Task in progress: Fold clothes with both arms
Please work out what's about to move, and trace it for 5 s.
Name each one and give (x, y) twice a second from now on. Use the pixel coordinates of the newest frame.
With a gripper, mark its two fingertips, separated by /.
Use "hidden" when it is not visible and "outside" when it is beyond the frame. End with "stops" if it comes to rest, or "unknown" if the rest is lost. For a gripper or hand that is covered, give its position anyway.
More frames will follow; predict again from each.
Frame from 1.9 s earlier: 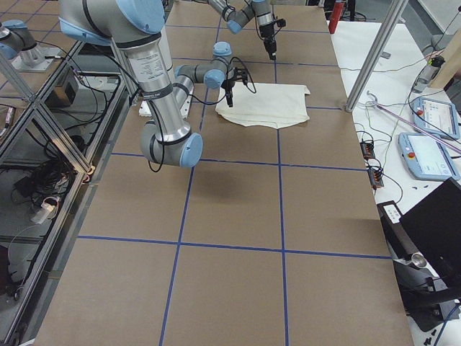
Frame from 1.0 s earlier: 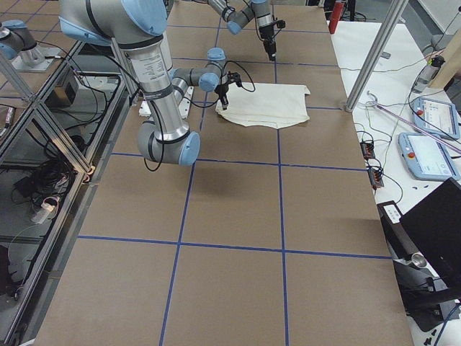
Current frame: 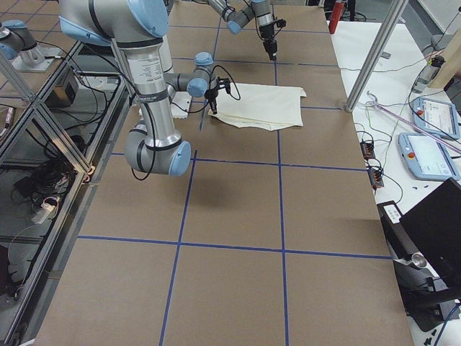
robot's left gripper: (272, 60)/(275, 60) (272, 60)/(275, 60) (271, 56)/(274, 57) (267, 52)/(269, 52) (266, 51)/(269, 51) (266, 51)/(268, 51) (266, 50)/(268, 50) (266, 50)/(268, 50) (266, 49)/(268, 49) (261, 52)/(264, 52) (236, 68)/(240, 69)
robot's right gripper: (216, 114)/(216, 114) (216, 106)/(217, 115) (222, 98)/(215, 109) (225, 103)/(213, 112) (222, 106)/(210, 115) (222, 108)/(210, 117) (223, 110)/(211, 118) (220, 113)/(213, 118) (217, 114)/(217, 114) stops

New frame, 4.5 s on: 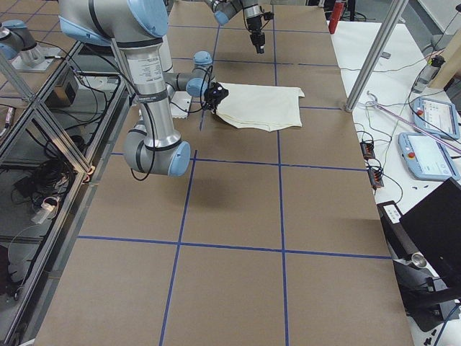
robot's left gripper: (260, 53)/(263, 53) (234, 69)/(238, 71) (216, 80)/(220, 82) (215, 82)/(218, 85) (216, 85)/(217, 87) (215, 83)/(215, 83) (208, 76)/(208, 76) (222, 65)/(222, 65) (246, 62)/(246, 62) (263, 69)/(263, 69) (277, 76)/(278, 76)
robot's right gripper: (216, 112)/(215, 113) (215, 113)/(215, 113) (215, 113)/(215, 113) (216, 113)/(215, 113) (216, 112)/(215, 113) (216, 112)/(215, 112) (212, 106)/(212, 107) (231, 98)/(230, 99) (258, 97)/(258, 98) (275, 102)/(274, 102) (283, 112)/(283, 112)

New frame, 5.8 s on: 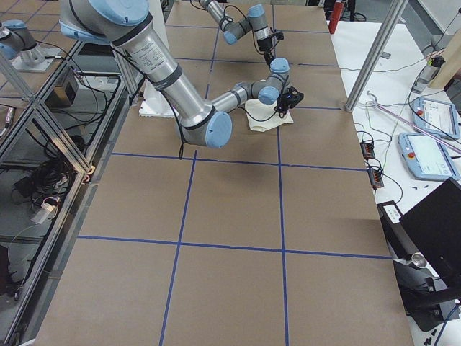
robot's left gripper: (271, 74)/(271, 74) (261, 83)/(261, 83) (260, 85)/(260, 85) (253, 88)/(253, 88) (240, 90)/(240, 90) (235, 87)/(235, 87) (247, 84)/(248, 84) (247, 86)/(249, 87) (245, 88)/(247, 88) (246, 88)/(246, 88) (241, 90)/(241, 90)

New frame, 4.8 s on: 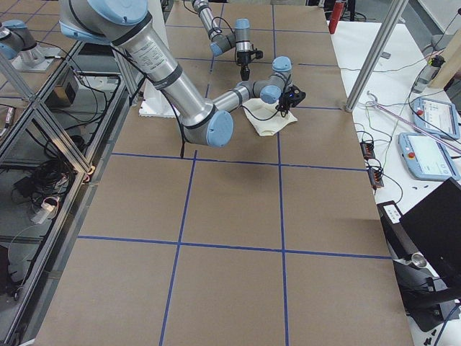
cream shirt: (268, 112) (266, 114) (264, 115) (265, 115) (266, 115) (268, 115) (275, 115) (281, 115) (283, 117) (286, 118) (287, 119)
robot's left gripper: (245, 89)/(245, 89) (235, 93)/(235, 93) (232, 92)/(233, 92) (233, 77)/(234, 76) (240, 69)/(242, 67) (241, 69)/(243, 67) (241, 69)/(243, 67) (241, 68)/(243, 67) (242, 68)/(244, 67) (254, 60)/(255, 60) (268, 36)/(267, 39)
robot's right gripper: (287, 114)/(287, 114) (287, 116)/(286, 117) (287, 117)/(286, 118) (292, 107)/(284, 116) (276, 101)/(268, 112) (274, 110)/(272, 113) (285, 109)/(284, 109) (291, 115)/(291, 116) (302, 120)/(300, 123) (314, 128)/(307, 141) (312, 165)/(309, 183)

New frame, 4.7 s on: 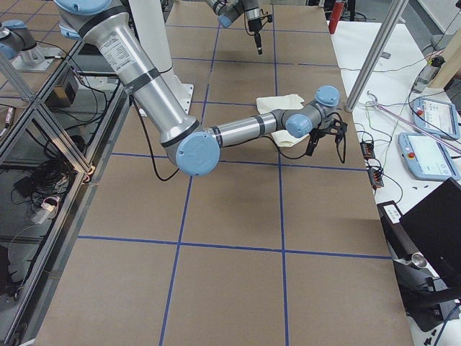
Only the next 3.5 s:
robot's left gripper: (260, 54)/(260, 55) (271, 26)/(268, 30) outside/(266, 3) outside outside stops
robot's right gripper: (315, 139)/(309, 154) (305, 179)/(305, 199) (276, 196)/(275, 220) (270, 197)/(270, 221) (273, 201)/(276, 224) (269, 204)/(273, 227) (261, 199)/(264, 223) (260, 203)/(264, 227)

